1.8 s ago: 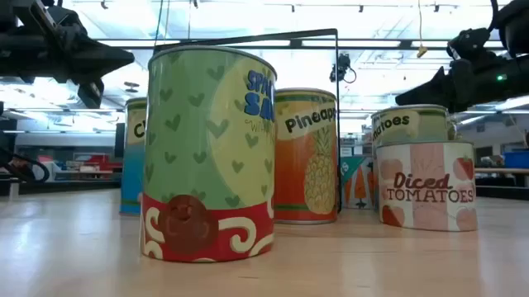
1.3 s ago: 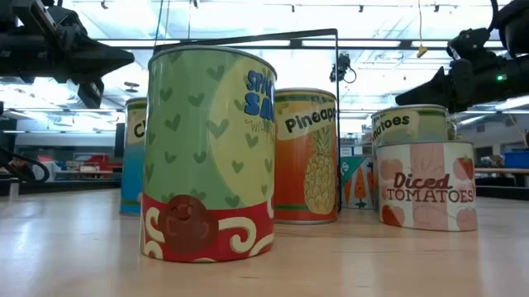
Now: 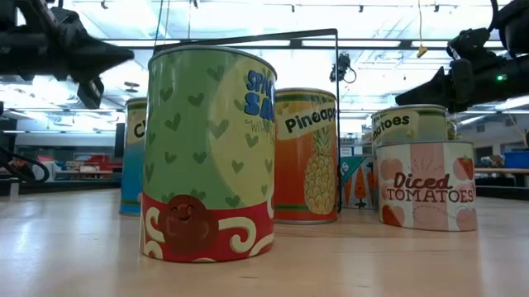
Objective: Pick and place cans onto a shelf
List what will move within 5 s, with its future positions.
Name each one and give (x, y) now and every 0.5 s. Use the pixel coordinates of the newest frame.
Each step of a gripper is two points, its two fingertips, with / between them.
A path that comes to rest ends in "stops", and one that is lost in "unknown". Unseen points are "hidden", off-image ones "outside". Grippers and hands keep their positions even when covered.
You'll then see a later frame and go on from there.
green spaghetti sauce can: (209, 154) (209, 154) (209, 154) (209, 154) (209, 154) (209, 154) (209, 154) (209, 154) (236, 155) (284, 155) (309, 154)
blue cherries can: (160, 157) (160, 157) (160, 157) (160, 157) (160, 157) (160, 157) (160, 157) (160, 157) (167, 154) (167, 152) (149, 157)
robot's left gripper: (133, 56)/(133, 56) outside outside outside outside outside (80, 150)/(93, 83) (162, 135)/(140, 86) (201, 138)/(195, 95) (246, 139)/(265, 93) (240, 74)/(257, 1)
robot's right gripper: (393, 103)/(398, 108) (395, 47)/(399, 74) outside/(383, 19) outside outside outside outside outside stops

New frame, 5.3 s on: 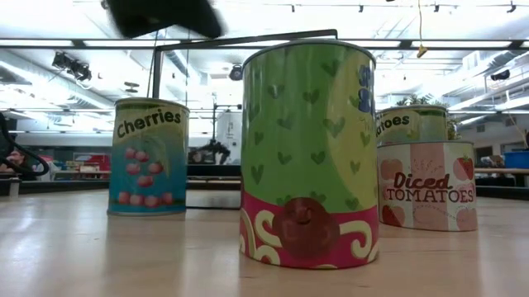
green spaghetti sauce can: (309, 154) (309, 154) (309, 154) (313, 155) hidden hidden hidden (288, 103) hidden hidden hidden
robot's left gripper: (215, 38)/outside (198, 65)/outside (243, 131)/(285, 66) (302, 150)/(375, 116) (316, 140)/(380, 101) outside outside (283, 89)/(293, 72) (297, 120)/(308, 111) (309, 135)/(319, 131) (310, 137)/(323, 134)
robot's right gripper: outside outside outside outside outside outside outside outside outside/(330, 0) stops

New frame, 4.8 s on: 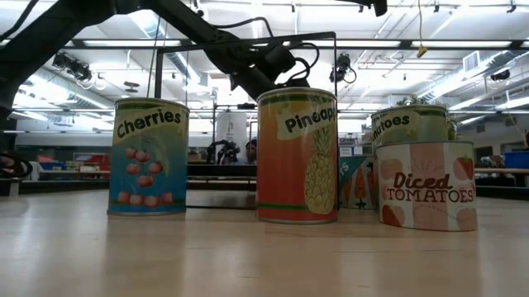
robot's left gripper: (309, 138)/(321, 134) (314, 127)/(327, 124) (316, 94)/(327, 85) (314, 16)/outside outside outside outside outside stops
robot's right gripper: outside outside outside outside/(363, 1) outside/(389, 35) (491, 60)/(479, 91) outside outside outside outside outside

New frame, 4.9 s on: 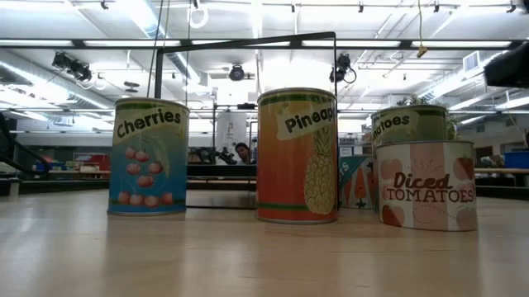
robot's right gripper: outside outside/(478, 41) (336, 45)/(333, 65) (262, 80)/(267, 89) (261, 132)/(269, 135) (260, 145)/(268, 146) (269, 128)/(269, 126) (276, 152)/(274, 143) (255, 140)/(256, 130) (276, 151)/(273, 142) (268, 156)/(268, 144)

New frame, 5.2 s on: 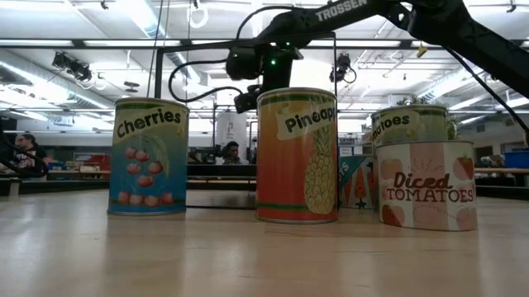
robot's right gripper: (268, 155)/(268, 143) (280, 149)/(277, 137) (295, 148)/(291, 135) (299, 150)/(295, 137) (288, 142)/(286, 132) (286, 111)/(294, 111) (290, 104)/(297, 110) (328, 110)/(330, 115) (330, 144)/(333, 147) (321, 150)/(324, 152) (336, 110)/(341, 120)

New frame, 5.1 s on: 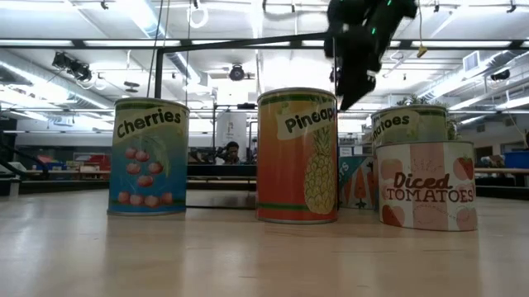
tall green tomatoes can: (410, 162) (410, 162) (410, 162) (410, 162) (410, 162) (410, 162) (410, 162) (415, 163) (420, 163) (426, 164) (426, 164)
robot's left gripper: outside (165, 13)/outside outside outside outside outside outside outside outside stops
robot's right gripper: (336, 95)/(341, 109) (345, 62)/(353, 86) (366, 67)/(375, 97) (413, 59)/(420, 90) (511, 21)/(469, 75) (500, 28)/(412, 79) (457, 66)/(369, 105) (466, 88)/(376, 104) (485, 112)/(398, 122) (485, 117)/(409, 125) (384, 78)/(378, 91)

